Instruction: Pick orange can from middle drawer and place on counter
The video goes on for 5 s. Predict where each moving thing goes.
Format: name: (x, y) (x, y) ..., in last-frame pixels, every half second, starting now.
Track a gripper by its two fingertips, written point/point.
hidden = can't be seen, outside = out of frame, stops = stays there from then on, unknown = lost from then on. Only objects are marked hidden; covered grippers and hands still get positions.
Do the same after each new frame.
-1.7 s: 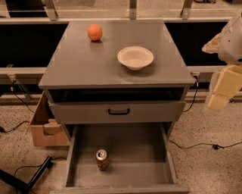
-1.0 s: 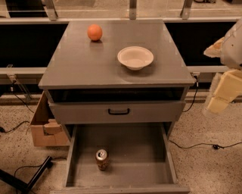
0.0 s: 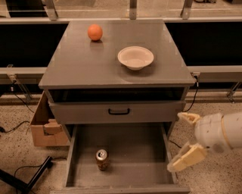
orange soda can: (102, 160) (102, 160) (102, 160) (102, 160) (102, 160) (102, 160) (102, 160) (101, 161) (98, 164) (95, 166) (95, 166)
white gripper with yellow fingers: (169, 169)/(178, 115) (142, 160)/(160, 115) (130, 157)/(150, 115) (123, 159)/(143, 117) (111, 164)/(128, 124) (101, 169)/(115, 132) (96, 172)/(108, 138) (93, 173)/(102, 145) (90, 169)/(96, 152) (87, 172)/(94, 155) (87, 172)/(94, 155)

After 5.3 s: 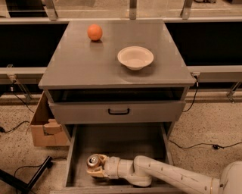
orange soda can: (95, 166) (99, 163) (102, 160) (104, 156) (98, 140) (86, 114) (65, 81) (60, 54) (64, 43) (74, 49) (76, 53)
white gripper with yellow fingers: (87, 172)/(94, 155) (90, 168)/(99, 150) (93, 165)/(104, 147) (95, 161)/(107, 143) (87, 144)/(101, 125) (72, 118)/(90, 98) (49, 84)/(70, 65) (43, 55)/(64, 40) (50, 43)/(68, 32) (62, 48)/(78, 38) (64, 52)/(79, 43)

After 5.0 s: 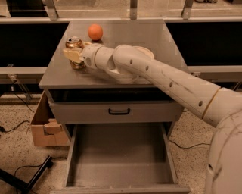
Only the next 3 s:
white gripper with yellow fingers: (64, 52)/(79, 43) (63, 52)/(79, 43) (63, 52)/(79, 43) (59, 58)/(84, 43) (56, 63)/(92, 41) (49, 49)/(86, 26) (53, 26)/(89, 0)

